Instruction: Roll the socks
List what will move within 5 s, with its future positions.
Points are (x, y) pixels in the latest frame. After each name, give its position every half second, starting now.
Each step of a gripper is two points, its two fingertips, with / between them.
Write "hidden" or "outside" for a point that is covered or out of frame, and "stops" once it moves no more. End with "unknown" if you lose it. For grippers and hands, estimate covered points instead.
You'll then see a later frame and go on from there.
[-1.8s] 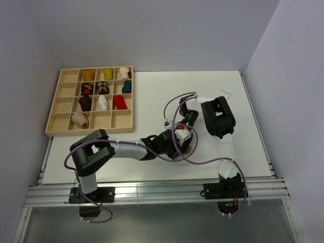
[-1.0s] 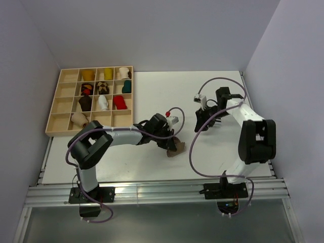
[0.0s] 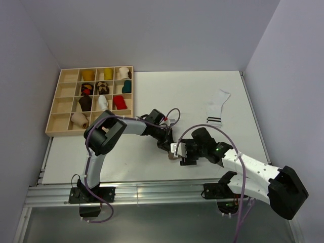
robot's left gripper: (176, 153)/(176, 153) (173, 152)/(175, 150) (166, 135)/(170, 134) (142, 128)/(148, 127) (151, 144)/(160, 147) (166, 150)/(175, 159) (172, 153)/(177, 164) (175, 149)/(179, 159) (178, 149)/(181, 158) (178, 149)/(181, 158) (179, 149)/(181, 154)
robot's right gripper: (182, 159)/(181, 146) (178, 151)/(178, 149) (181, 153)/(180, 151) (181, 152)/(181, 150) (180, 151)/(180, 149) (181, 152)/(182, 151) (182, 153)/(183, 152) (182, 153)/(183, 152) (183, 152)/(183, 151) stops

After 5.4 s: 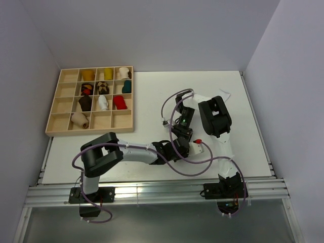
brown sock: hidden hidden (165, 126) hidden (105, 120) (105, 120) (105, 120) (105, 120) (105, 120) (105, 120) hidden
robot's left gripper: (181, 149)/(182, 153) (182, 148)/(184, 151) (168, 140)/(171, 142) (132, 109)/(136, 109) (93, 114)/(97, 113) (100, 119)/(104, 118) (104, 120)/(107, 119) (105, 121)/(108, 119) (103, 123)/(111, 119) (102, 120)/(110, 116) (109, 113)/(118, 108)
robot's right gripper: (184, 149)/(185, 148) (190, 127)/(194, 123) (207, 117)/(214, 113) (205, 120)/(213, 115) (205, 121)/(212, 117) (204, 123)/(212, 118) (202, 125)/(210, 120) (201, 126)/(209, 121) (201, 127)/(208, 122) (203, 126)/(211, 121) (209, 115)/(217, 111)

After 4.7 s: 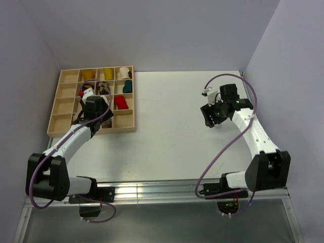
white sock with black stripes: (216, 108) (216, 108) (214, 111) (190, 121) (184, 122) (182, 123) (183, 122) (184, 121) (183, 120) stops
robot's left gripper: (101, 116)/(110, 111) (119, 109)/(128, 106) (124, 111)/(133, 108) (125, 110)/(134, 108) (128, 111)/(137, 109) (126, 104)/(136, 101) (124, 101)/(135, 99) (125, 102)/(135, 100) (131, 108)/(137, 108) (157, 123)/(162, 126) (171, 131)/(175, 136)
robot's right gripper: (206, 124)/(215, 119) (212, 108)/(218, 105) (211, 119)/(214, 117) (187, 128)/(190, 127) (180, 127)/(185, 125) (189, 137)/(193, 129) (181, 144)/(183, 133) (180, 138)/(180, 136) (178, 137)/(178, 136) (180, 142)/(180, 142) (182, 141)/(182, 142)

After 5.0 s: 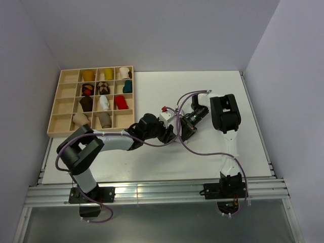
white sock with black stripes: (182, 123) (182, 123) (182, 123) (182, 123) (183, 124) (182, 127) (181, 128) stops
robot's left gripper: (172, 131)/(176, 136) (176, 134)/(179, 139) (178, 135)/(179, 137) (179, 136)/(179, 136) (178, 138)/(178, 138) (178, 145)/(178, 145) (176, 146)/(176, 146) (175, 147)/(175, 147) (174, 147)/(174, 147) (166, 138)/(168, 137) (163, 131)/(167, 132)
robot's right gripper: (182, 141)/(182, 142) (183, 141)/(183, 141) (183, 139)/(184, 140) (183, 138)/(187, 139) (191, 127)/(197, 124) (190, 138)/(194, 130) (183, 153)/(183, 144) (180, 150)/(180, 143) (179, 149)/(179, 147) (179, 148)/(179, 146) (182, 148)/(183, 147)

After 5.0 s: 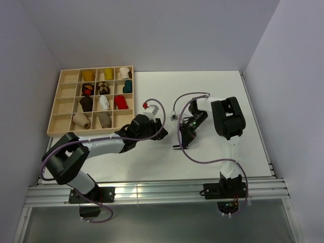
robot's left gripper: (163, 131)/(167, 132) (174, 139)/(178, 144) (177, 143)/(180, 146) (180, 147)/(181, 147) (175, 146)/(176, 146) (177, 150)/(177, 149) (176, 150)/(176, 149) (176, 150)/(176, 149) (171, 148)/(173, 147) (161, 136)/(164, 136) (166, 138)/(172, 141)
robot's right gripper: (182, 148)/(183, 147) (183, 147)/(183, 147) (183, 147)/(183, 147) (184, 147)/(187, 145) (193, 133)/(197, 128) (186, 152)/(187, 141) (183, 155)/(182, 145) (180, 149)/(180, 147) (180, 150)/(180, 149) (180, 147)/(180, 146) (181, 148)/(181, 148)

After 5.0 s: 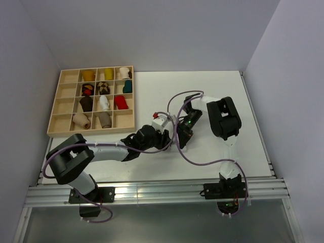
robot's left gripper: (166, 138)/(172, 141) (174, 141)/(179, 146) (177, 147)/(177, 147) (178, 146)/(178, 146) (174, 151)/(174, 151) (174, 152)/(174, 152) (174, 152)/(174, 152) (172, 151)/(174, 150) (170, 137)/(174, 135) (174, 124)/(181, 124) (181, 132)/(186, 133)
robot's right gripper: (181, 148)/(181, 148) (181, 147)/(182, 147) (182, 147)/(183, 146) (186, 134)/(189, 130) (188, 142)/(191, 134) (181, 153)/(181, 142) (177, 155)/(177, 146) (177, 151)/(177, 150) (180, 150)/(180, 149) stops

